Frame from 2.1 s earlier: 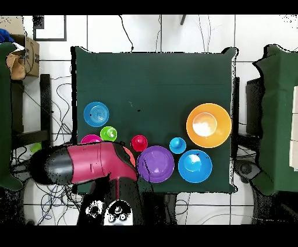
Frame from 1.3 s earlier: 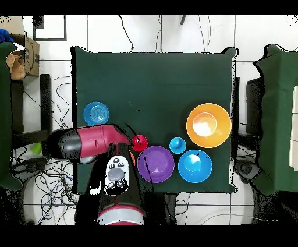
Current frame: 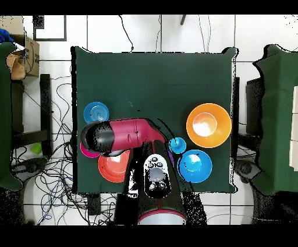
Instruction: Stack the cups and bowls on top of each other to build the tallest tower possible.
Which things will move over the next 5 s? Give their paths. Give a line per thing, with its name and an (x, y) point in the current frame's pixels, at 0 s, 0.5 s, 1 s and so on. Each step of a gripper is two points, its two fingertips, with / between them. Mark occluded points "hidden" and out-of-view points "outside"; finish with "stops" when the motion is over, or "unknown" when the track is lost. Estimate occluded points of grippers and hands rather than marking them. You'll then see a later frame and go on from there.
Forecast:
gripper: (115, 138)/(124, 136) (116, 132)/(126, 129) (124, 127)/(134, 124) (122, 120)/(132, 117) (116, 114)/(126, 111) (90, 120)/(99, 116) (69, 131)/(78, 127) (74, 138)/(83, 135) (81, 143)/(89, 139) (84, 147)/(92, 144) (88, 152)/(96, 148)

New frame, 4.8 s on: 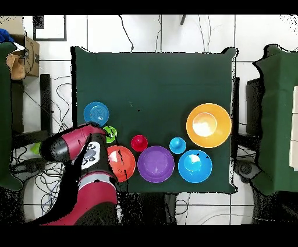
magenta bowl: hidden hidden hidden (91, 146) (87, 144) (82, 142) (82, 141) hidden hidden hidden (91, 139)
gripper: (87, 150)/(95, 147) (91, 151)/(99, 148) (86, 151)/(95, 148) (80, 150)/(89, 147) (73, 146)/(81, 144) (72, 140)/(80, 139) (74, 138)/(82, 137) (78, 138)/(86, 137) (79, 136)/(88, 136) (79, 137)/(88, 137) (78, 143)/(87, 142)

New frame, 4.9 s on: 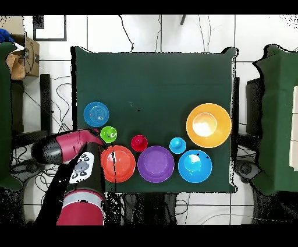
magenta bowl: (91, 139) hidden hidden hidden (93, 147) (93, 148) (92, 145) stops
gripper: (79, 141)/(88, 141) (80, 148)/(89, 147) (82, 149)/(91, 149) (81, 150)/(90, 149) (82, 152)/(90, 151) (82, 155)/(90, 153) (82, 156)/(91, 155) (79, 150)/(88, 149) (79, 145)/(88, 144) (78, 146)/(87, 145) (79, 148)/(87, 146)

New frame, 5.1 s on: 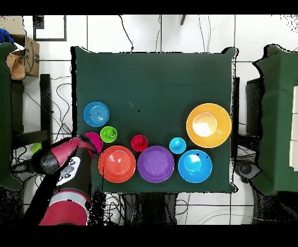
magenta bowl: (91, 144) (92, 144) (92, 143) (93, 143) (94, 143) (96, 142) (93, 139) (88, 138) (87, 143) hidden (119, 123)
gripper: (80, 148)/(88, 146) (83, 148)/(91, 146) (83, 146)/(91, 145) (81, 146)/(88, 145) (85, 145)/(85, 145) (86, 141)/(86, 141) (84, 139)/(84, 139) (75, 139)/(75, 139) (74, 143)/(74, 143) (89, 135)/(89, 135) (114, 119)/(114, 119)

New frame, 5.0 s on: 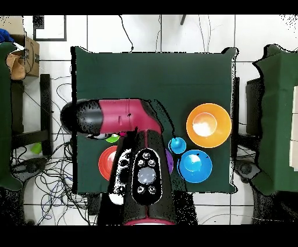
magenta bowl: (119, 123) (134, 112) (140, 108) (150, 115) (152, 117) (148, 118) (145, 116) (146, 113) (148, 109) (148, 106) (148, 104)
gripper: (114, 119)/(114, 119) (124, 108)/(124, 108) (129, 105)/(129, 105) (139, 113)/(139, 113) (141, 117)/(141, 117) (135, 119)/(135, 119) (132, 118)/(132, 118) (133, 115)/(133, 115) (137, 110)/(137, 110) (138, 107)/(138, 107) (138, 105)/(138, 105)

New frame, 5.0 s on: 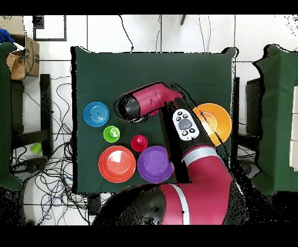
gripper: (138, 106)/(138, 105) (135, 106)/(144, 104) (136, 106)/(144, 103) (127, 111)/(136, 109) (122, 114)/(131, 111) (122, 113)/(132, 110) (119, 125)/(128, 122) (115, 140)/(124, 136) (109, 141)/(118, 138) (99, 145)/(107, 141) (102, 146)/(111, 142)

